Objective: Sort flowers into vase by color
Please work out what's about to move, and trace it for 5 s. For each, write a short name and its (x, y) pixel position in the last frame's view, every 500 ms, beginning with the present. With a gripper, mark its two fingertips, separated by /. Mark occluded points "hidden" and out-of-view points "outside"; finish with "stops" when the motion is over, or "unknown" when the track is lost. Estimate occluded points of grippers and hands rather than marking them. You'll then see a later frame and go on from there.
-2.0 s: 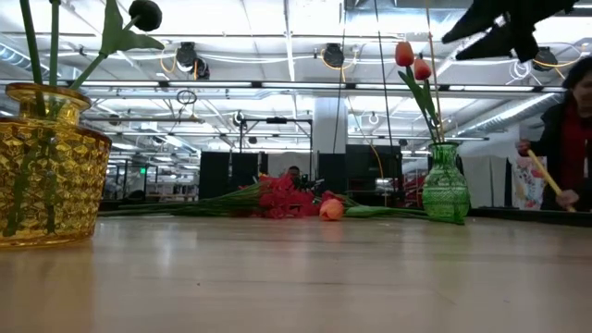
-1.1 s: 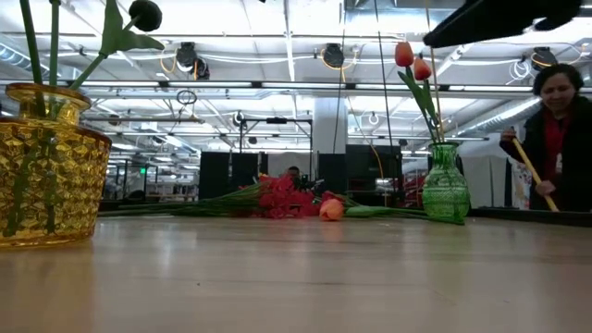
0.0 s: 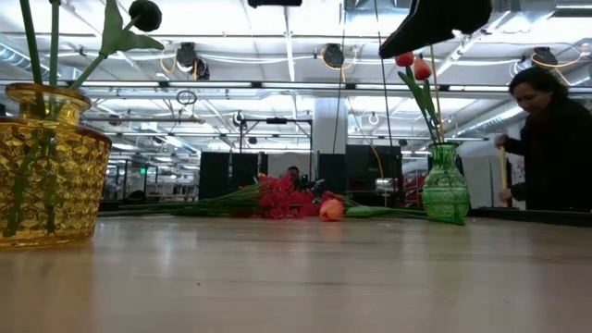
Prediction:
orange tulip: (368, 212) (368, 212) (368, 212) (364, 205) (344, 171) (325, 137) (328, 102) (365, 66) (402, 29) (422, 17) (427, 21)
robot's left gripper: (301, 4)/outside (298, 31)/(299, 22) (288, 44)/(292, 36) (290, 41)/(293, 32) (290, 41)/(293, 32) (288, 37)/(291, 28) outside outside (241, 7)/outside (224, 44)/(229, 40) (220, 101)/(223, 92)
robot's right gripper: (377, 58)/(378, 55) (345, 152)/(341, 143) (358, 199)/(351, 190) (359, 223)/(350, 214) (353, 218)/(352, 217) (325, 173)/(325, 173) (298, 61)/(298, 61) outside outside outside outside

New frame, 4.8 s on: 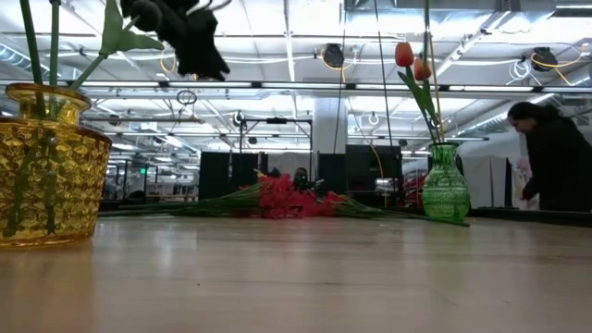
orange tulip: (426, 19) (429, 25) (430, 30) (431, 30) (433, 30) (434, 30) (434, 30) (418, 27) (428, 26) (436, 27) (443, 28)
red flower sprig: (256, 197) (256, 197) (256, 197) (256, 197) (256, 197) (256, 197) (254, 193) (253, 155) (242, 83) (229, 45) (219, 23)
robot's left gripper: (224, 79)/(228, 71) (209, 135)/(213, 126) (203, 158)/(206, 150) (198, 177)/(199, 173) (198, 185)/(197, 185) (206, 199)/(204, 202) (202, 209)/(201, 211) (212, 174)/(212, 175) (215, 108)/(215, 108) (202, 60)/(202, 59) (200, 47)/(200, 47)

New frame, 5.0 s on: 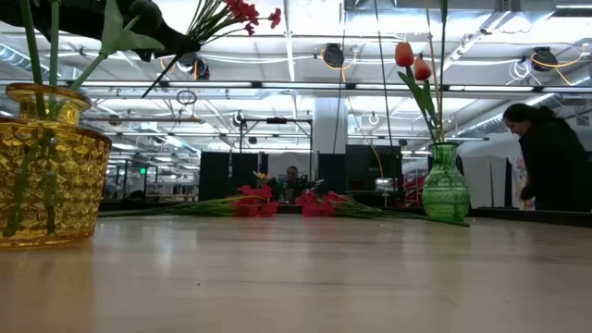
orange tulip: (443, 28) (447, 36) (446, 47) (447, 58) (453, 73) (461, 85) (465, 83) stops
red flower sprig: (219, 23) (219, 20) (219, 20) (219, 21) (211, 22) (172, 28) hidden hidden hidden hidden hidden
robot's left gripper: (200, 47)/(200, 47) (201, 44)/(201, 43) (201, 44)/(201, 43) (201, 45)/(201, 44) (201, 41)/(201, 40) (200, 2)/outside outside outside outside outside outside
robot's right gripper: outside outside (440, 14)/(441, 14) (437, 29)/(445, 33) (443, 6)/(462, 23) outside outside outside outside outside outside

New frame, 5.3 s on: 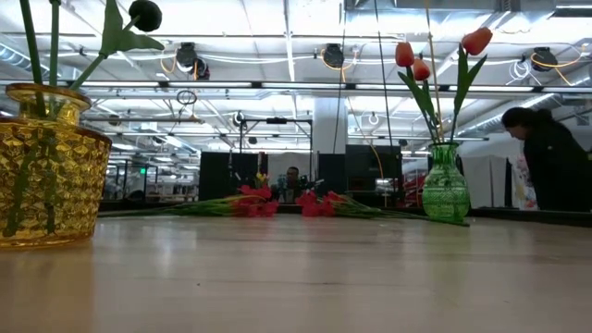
robot's left gripper: outside outside outside outside outside outside outside outside outside outside (262, 13)/outside

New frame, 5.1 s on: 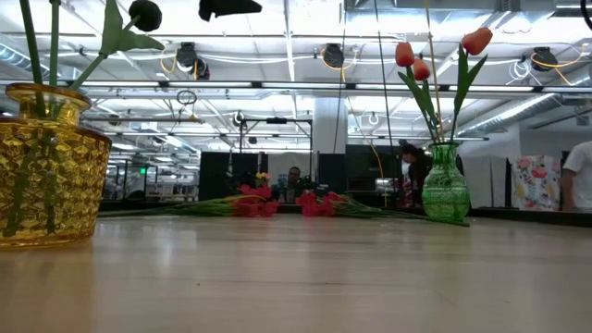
red flower sprig: (225, 205) (225, 205) (225, 205) (225, 205) (225, 205) (225, 205) (225, 205) (227, 203) (233, 185) (244, 136) hidden
robot's left gripper: (262, 9)/outside (275, 9)/outside (248, 80)/(263, 74) (224, 112)/(234, 101) (209, 159)/(216, 153) (202, 190)/(208, 190) (198, 198)/(204, 200) (193, 215)/(198, 218) (207, 202)/(208, 202) (228, 88)/(228, 88) outside

